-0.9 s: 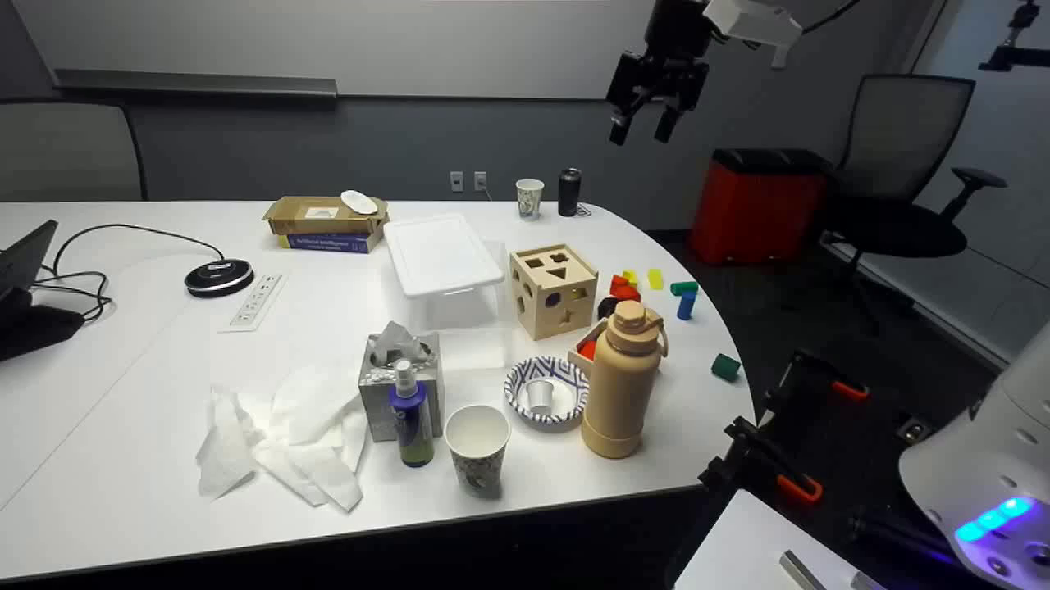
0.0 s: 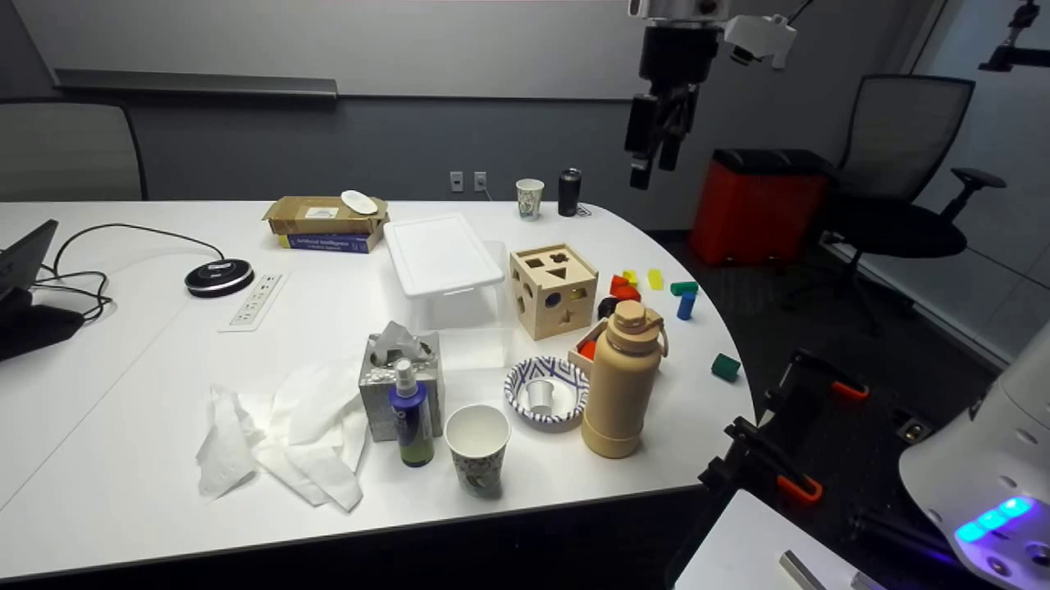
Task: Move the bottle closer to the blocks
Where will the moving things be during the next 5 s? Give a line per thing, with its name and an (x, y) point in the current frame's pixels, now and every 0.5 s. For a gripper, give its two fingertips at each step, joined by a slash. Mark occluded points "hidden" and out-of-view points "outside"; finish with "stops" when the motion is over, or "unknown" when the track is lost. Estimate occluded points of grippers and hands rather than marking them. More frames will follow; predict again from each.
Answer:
tan water bottle: (622, 382) (622, 382) (622, 382) (622, 382) (622, 382) (622, 382) (622, 382) (622, 382) (620, 380) (616, 372) (609, 328)
gripper: (663, 169)/(639, 187) (680, 202)/(685, 230) (676, 249)/(711, 278) (640, 280)/(682, 311) (616, 291)/(652, 325) (612, 305)/(647, 340) (611, 310)/(644, 345) (616, 320)/(646, 352) (616, 322)/(642, 350) (614, 309)/(634, 336) (609, 265)/(623, 292)

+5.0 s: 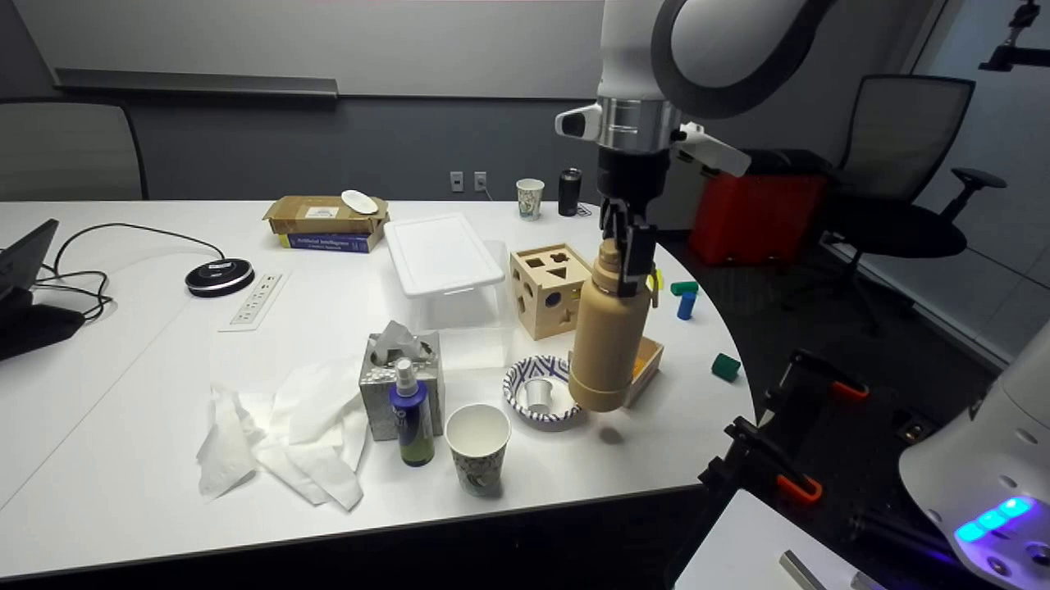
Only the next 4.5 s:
tan water bottle: (609, 328) (631, 275) (661, 234) (675, 238) (668, 260) (661, 277) stops
gripper: (609, 265)/(623, 292) (624, 200)/(622, 222) (682, 175)/(668, 189) (695, 182)/(676, 194) (685, 212)/(665, 224) (679, 230)/(657, 240) (669, 233)/(646, 244) (664, 219)/(636, 231) (653, 183)/(626, 198) (649, 172)/(624, 188)

